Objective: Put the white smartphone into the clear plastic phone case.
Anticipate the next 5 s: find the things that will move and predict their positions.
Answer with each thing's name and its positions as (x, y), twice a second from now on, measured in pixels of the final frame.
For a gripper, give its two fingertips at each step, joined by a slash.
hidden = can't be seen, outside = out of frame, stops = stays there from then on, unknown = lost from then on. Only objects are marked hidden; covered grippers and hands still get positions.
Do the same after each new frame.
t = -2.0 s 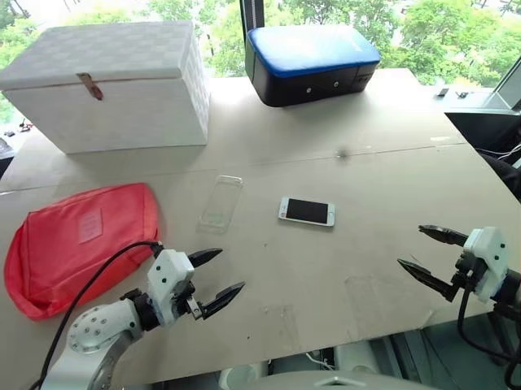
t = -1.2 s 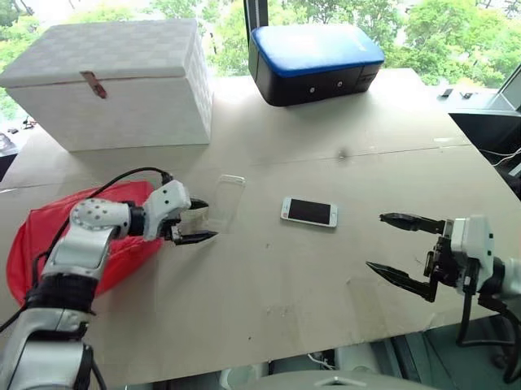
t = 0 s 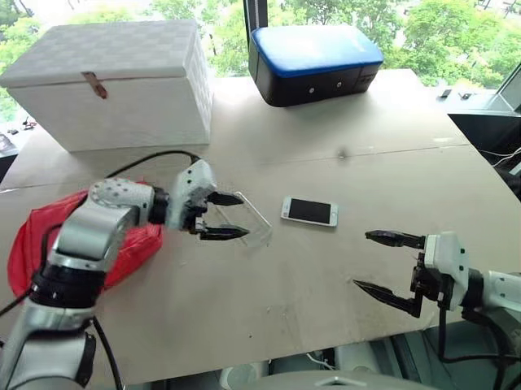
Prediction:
clear plastic phone case: (243, 219) (246, 219) (242, 254) (273, 244) (275, 243) (274, 243) (274, 243) (274, 243) (271, 245) stops
white smartphone: (308, 211) (308, 211) (308, 211) (308, 211) (308, 211) (309, 211) (310, 212) (310, 212) (283, 240) (283, 239) (288, 234)
left gripper: (244, 202)/(250, 232) (240, 220)/(237, 232) (243, 264)/(243, 270) (279, 253)/(279, 261) (267, 237)/(277, 270) (244, 232)/(261, 271) (238, 227)/(256, 268) (225, 221)/(245, 259) (201, 249)/(221, 285) (207, 250)/(228, 287) (206, 250)/(229, 286)
right gripper: (365, 234)/(353, 280) (371, 236)/(353, 281) (370, 219)/(350, 258) (365, 213)/(349, 249) (341, 199)/(328, 231) (328, 196)/(318, 225) (325, 200)/(318, 226) (321, 204)/(317, 228) (292, 225)/(294, 254) (291, 223)/(295, 252) (294, 217)/(301, 246)

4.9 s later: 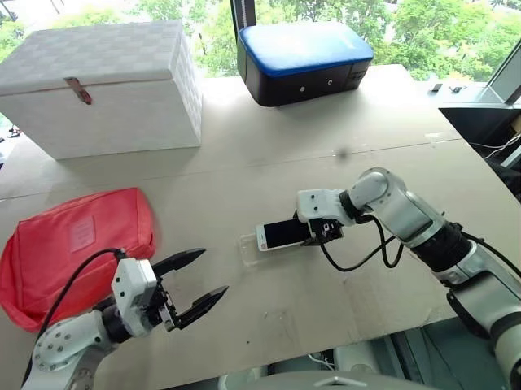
clear plastic phone case: (271, 246) (274, 249) (275, 253) (275, 259) (275, 260) (278, 259) stops
white smartphone: (287, 233) (290, 239) (291, 243) (287, 246) (286, 247) (286, 248) (287, 249) (287, 249) (286, 250) stops
left gripper: (206, 249)/(229, 286) (207, 251)/(230, 288) (211, 253)/(233, 288) (210, 252)/(232, 288) (214, 252)/(235, 288) (213, 255)/(235, 290) (232, 264)/(242, 284) (243, 272)/(245, 277) (246, 271)/(247, 275) (247, 269)/(249, 272) (248, 266)/(250, 271)
right gripper: (294, 216)/(300, 245) (295, 220)/(304, 249) (295, 224)/(306, 253) (296, 214)/(308, 252) (268, 228)/(269, 233) (268, 246)/(271, 250) (309, 225)/(311, 230) (317, 232)/(319, 236) (320, 241)/(321, 245) (323, 248)/(325, 252) (326, 249)/(327, 253)

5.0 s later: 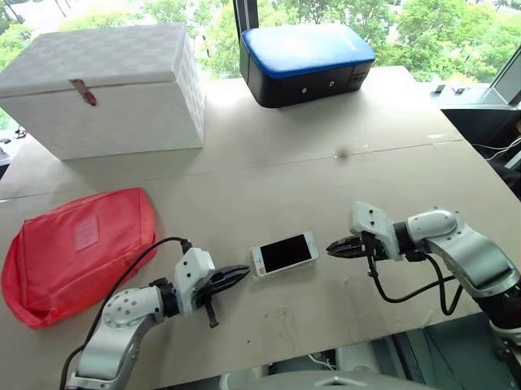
clear plastic phone case: (282, 258) (283, 260) (285, 261) (285, 261) (279, 259) (283, 245) (286, 241) (285, 241) (285, 241) (284, 239) (286, 236)
white smartphone: (285, 253) (285, 256) (286, 259) (286, 259) (279, 257) (283, 243) (286, 239) (285, 238) stops
left gripper: (248, 266)/(250, 271) (249, 264)/(250, 268) (249, 262)/(251, 266) (248, 263)/(249, 266) (244, 261)/(245, 265) (251, 251)/(253, 254) (251, 253)/(252, 256) (254, 253)/(255, 256) (255, 253)/(256, 256) (254, 251)/(255, 254) (256, 236)/(257, 239)
right gripper: (326, 249)/(327, 253) (325, 248)/(326, 252) (323, 247)/(324, 252) (321, 255)/(323, 259) (312, 258)/(313, 261) (292, 240)/(294, 244) (308, 224)/(309, 228) (310, 228)/(312, 232) (314, 228)/(316, 232) (313, 229)/(315, 233) (320, 229)/(322, 233)

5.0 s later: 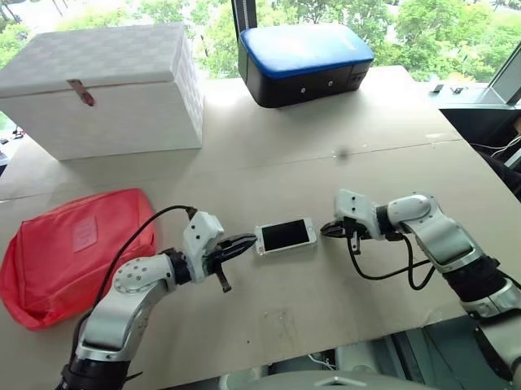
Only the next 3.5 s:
left gripper: (256, 236)/(257, 239) (274, 241)/(276, 245) (272, 242)/(274, 246) (272, 241)/(274, 245) (272, 241)/(274, 245) (271, 229)/(272, 233) (221, 176)/(242, 183) (190, 200)/(225, 208)
right gripper: (320, 229)/(322, 233) (307, 210)/(308, 214) (300, 218)/(302, 222) (301, 229)/(302, 233) (302, 237)/(303, 241) (295, 224)/(295, 229) (334, 169)/(316, 187) (377, 190)/(352, 213)

